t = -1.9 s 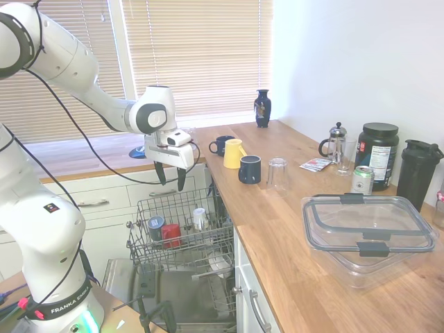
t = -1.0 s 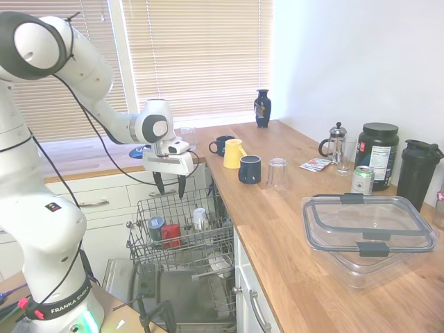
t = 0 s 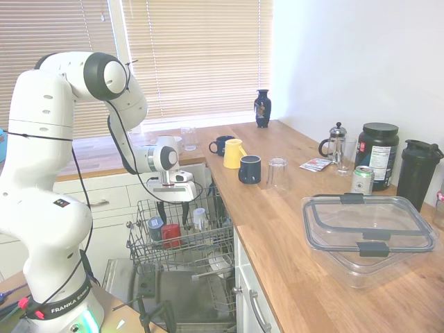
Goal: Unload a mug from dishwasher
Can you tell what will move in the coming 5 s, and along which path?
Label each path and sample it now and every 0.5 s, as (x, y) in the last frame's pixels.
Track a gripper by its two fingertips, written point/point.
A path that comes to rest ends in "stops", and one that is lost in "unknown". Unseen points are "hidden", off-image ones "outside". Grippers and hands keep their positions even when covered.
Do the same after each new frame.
red mug: (171, 236) (171, 236) (171, 236) (171, 236) (171, 236) (171, 236) (172, 234) (173, 233) (177, 226) (185, 211) (194, 196)
gripper: (185, 220)/(168, 220) (181, 225)/(163, 226) (180, 229)/(161, 230) (179, 232)/(161, 233) (177, 233)/(159, 235) (180, 235)/(161, 236) (176, 235)/(164, 236) (171, 236)/(168, 236) (173, 229)/(171, 229) (176, 213)/(174, 213) (189, 197)/(187, 197)

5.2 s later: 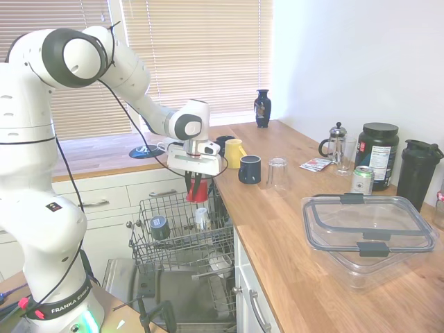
red mug: (197, 190) (208, 185) (214, 184) (221, 184) (230, 186) (237, 187) (240, 188) stops
gripper: (194, 192)/(192, 192) (205, 186)/(203, 186) (212, 185)/(210, 184) (218, 183)/(216, 182) (226, 191)/(224, 190) (232, 191)/(230, 191) (235, 192)/(233, 191) (237, 192)/(235, 191) (237, 193)/(233, 192) (239, 197)/(228, 193) (235, 202)/(216, 196)

